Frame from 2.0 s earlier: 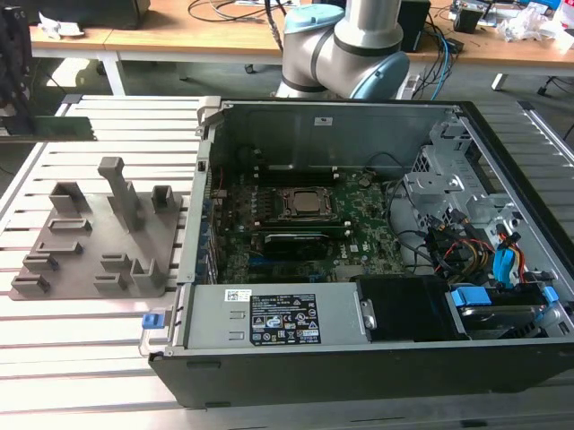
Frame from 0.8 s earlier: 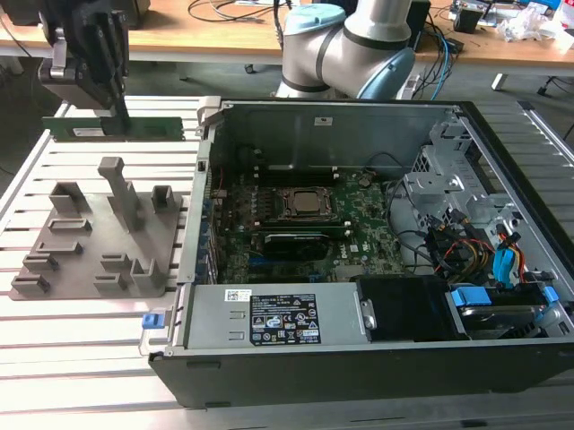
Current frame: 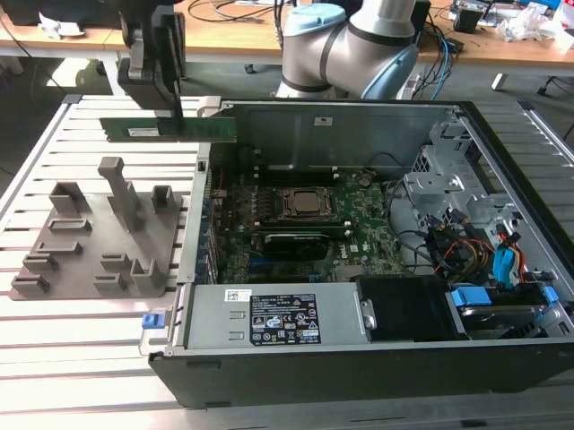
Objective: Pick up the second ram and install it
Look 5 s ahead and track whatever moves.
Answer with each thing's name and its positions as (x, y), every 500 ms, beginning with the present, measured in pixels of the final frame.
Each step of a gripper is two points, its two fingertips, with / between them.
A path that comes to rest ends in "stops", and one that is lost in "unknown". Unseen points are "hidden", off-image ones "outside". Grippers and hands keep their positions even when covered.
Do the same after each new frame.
green RAM stick: (169, 130) (196, 130) (222, 130) (249, 130) (275, 130) (296, 130) (317, 130) (343, 130) (358, 131) stops
gripper: (177, 145)/(176, 147) (206, 144)/(206, 147) (233, 144)/(233, 146) (259, 143)/(259, 146) (279, 143)/(279, 145) (294, 143)/(294, 145) (318, 142)/(319, 145) (341, 142)/(341, 144) (357, 142)/(357, 144) (361, 141)/(361, 143) (355, 141)/(356, 144)

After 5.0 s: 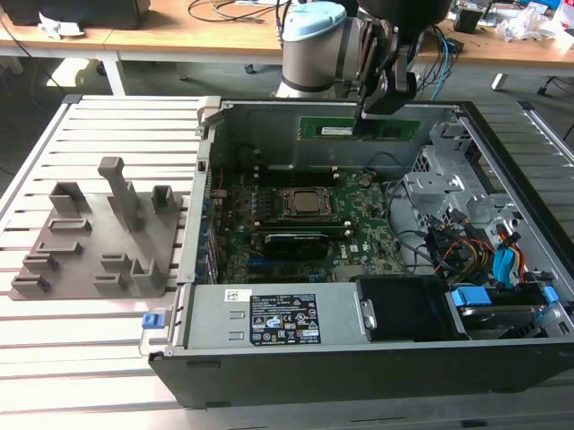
green RAM stick: (358, 129) (353, 140) (350, 152) (347, 160) (346, 166) (345, 173) (344, 179) stops
gripper: (355, 141)/(356, 144) (351, 153)/(351, 156) (348, 161)/(349, 164) (346, 169)/(347, 171) (345, 174)/(346, 176) (344, 180)/(344, 182) (343, 187)/(343, 189) stops

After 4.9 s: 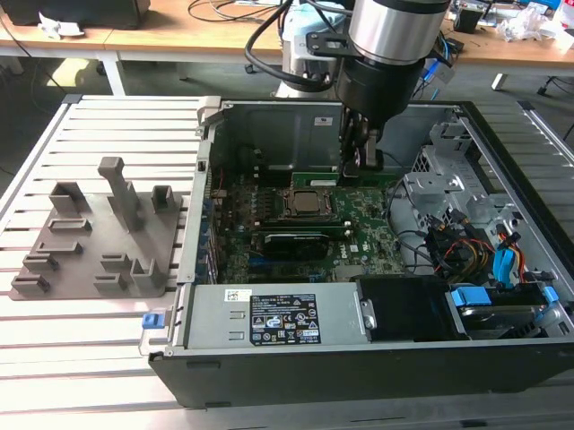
green RAM stick: (343, 181) (341, 182) (339, 184) (338, 186) (337, 190) (336, 193) (335, 196) (334, 199) (331, 202) (327, 203) (323, 205)
gripper: (341, 188)/(342, 191) (339, 188)/(339, 190) (337, 191)/(337, 193) (336, 194)/(337, 196) (336, 197)/(336, 200) (335, 201)/(335, 204) (334, 203)/(335, 206) (334, 206)/(334, 209) (333, 210)/(333, 212) stops

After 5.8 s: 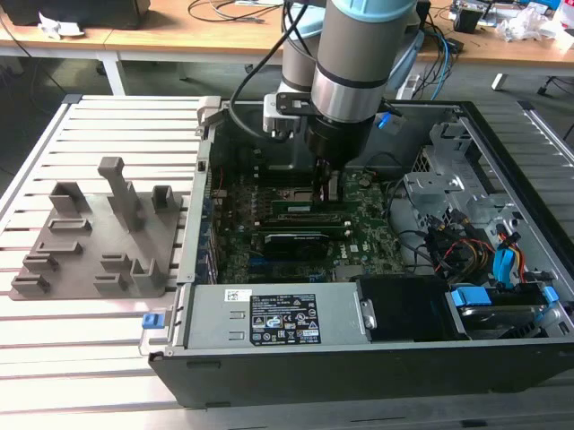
green RAM stick: (316, 207) (314, 210) (312, 212) (310, 213) (309, 214) (308, 215) stops
gripper: (315, 213)/(315, 216) (314, 217)/(314, 219) (313, 219)/(313, 221) (311, 219)/(311, 222) (306, 221)/(306, 224) stops

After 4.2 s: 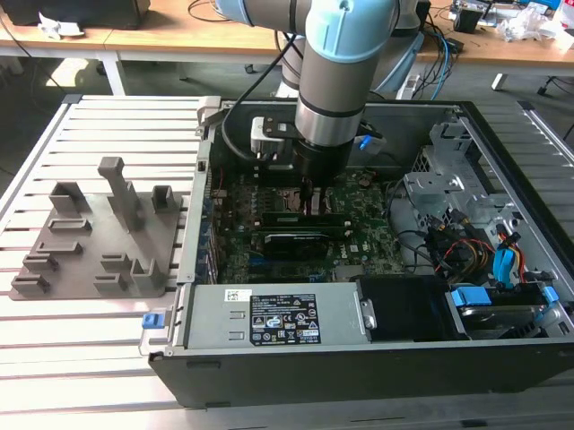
gripper: (304, 224)/(304, 226) (305, 224)/(305, 226) (305, 225)/(305, 227) (305, 225)/(305, 227) (305, 226)/(305, 228) (305, 227)/(305, 229) (305, 224)/(305, 230) (306, 213)/(306, 219) (307, 207)/(307, 208) (307, 207)/(307, 207) (328, 207)/(328, 207)

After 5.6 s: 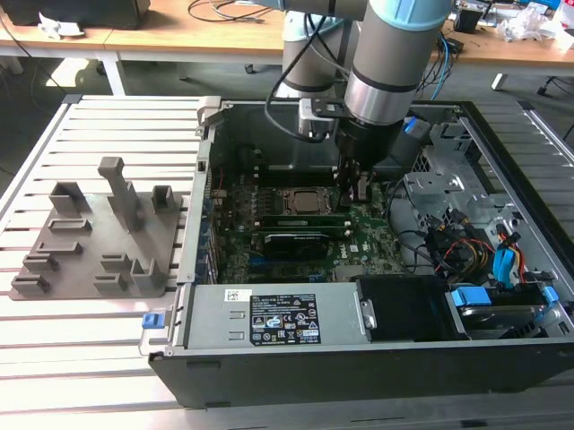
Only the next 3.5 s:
gripper: (341, 214)/(341, 214) (339, 222)/(339, 222) (337, 220)/(337, 220) (302, 221)/(302, 221) (278, 222)/(278, 223) (274, 225)/(274, 226) (283, 222)/(283, 223) (304, 221)/(304, 222)

